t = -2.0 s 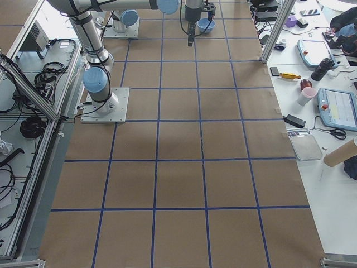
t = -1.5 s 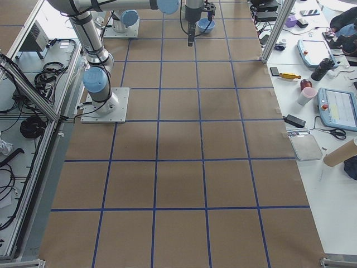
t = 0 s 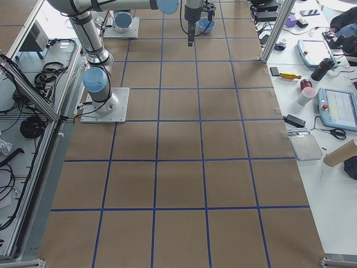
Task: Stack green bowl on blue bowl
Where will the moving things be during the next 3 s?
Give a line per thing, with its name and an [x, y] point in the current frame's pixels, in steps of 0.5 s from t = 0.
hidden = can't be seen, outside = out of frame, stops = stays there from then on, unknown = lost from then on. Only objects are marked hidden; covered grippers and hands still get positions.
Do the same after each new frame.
green bowl: hidden hidden [207, 15] [206, 21] [206, 23] stops

